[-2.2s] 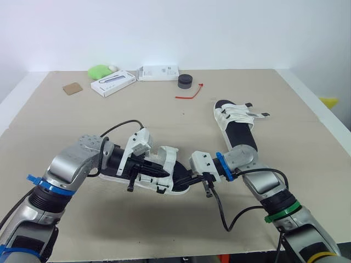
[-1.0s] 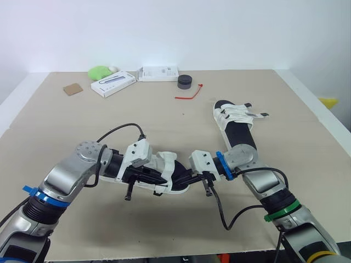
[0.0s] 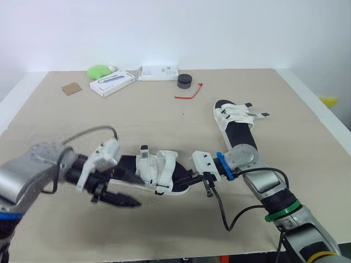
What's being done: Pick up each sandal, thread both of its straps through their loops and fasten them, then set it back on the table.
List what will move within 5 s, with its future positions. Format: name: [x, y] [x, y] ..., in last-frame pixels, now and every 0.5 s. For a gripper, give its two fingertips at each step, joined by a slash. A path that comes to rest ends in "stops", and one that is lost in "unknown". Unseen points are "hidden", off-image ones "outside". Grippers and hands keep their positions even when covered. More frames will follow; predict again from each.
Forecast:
left gripper: [144, 182]/[141, 205] [156, 187]/[159, 209] [156, 187]/[159, 208] [156, 188]/[160, 207] [157, 187]/[163, 207] [161, 190]/[165, 202] [162, 207]/[160, 210] [157, 224]/[155, 228] [155, 230]/[153, 234] [148, 201]/[143, 230] [151, 197]/[146, 222]

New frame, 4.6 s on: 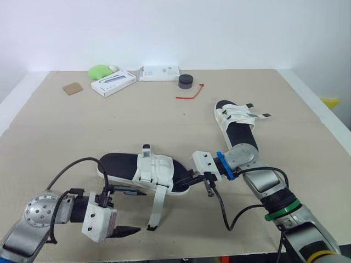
left gripper: [146, 194]/[141, 229] [152, 197]/[148, 221] [157, 201]/[155, 213] [162, 198]/[161, 201] [164, 173]/[163, 175] [167, 147]/[166, 150] [164, 152]/[163, 154] [163, 154]/[162, 156] [155, 149]/[160, 156] [152, 145]/[160, 154] [163, 148]/[165, 153]

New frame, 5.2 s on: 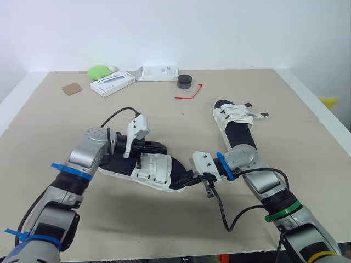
black and white strap sandal: [143, 169] [143, 169] [143, 169] [145, 170] [148, 170] [148, 169] [149, 163] [136, 146] [122, 129] [116, 124] [115, 125]
left gripper: [167, 149]/[167, 152] [166, 155]/[165, 157] [151, 122]/[151, 124] [138, 130]/[140, 146] [131, 138]/[133, 165] [147, 145]/[143, 167] [157, 145]/[153, 156] [144, 128]/[142, 137] [131, 111]/[132, 118] [125, 104]/[129, 111] [123, 104]/[130, 111]
right gripper: [174, 183]/[176, 186] [174, 183]/[176, 186] [174, 183]/[176, 186] [184, 151]/[186, 165] [192, 126]/[195, 149] [198, 131]/[201, 159] [203, 141]/[205, 169] [198, 136]/[196, 163] [192, 131]/[188, 157] [192, 125]/[185, 149] [196, 120]/[187, 140]

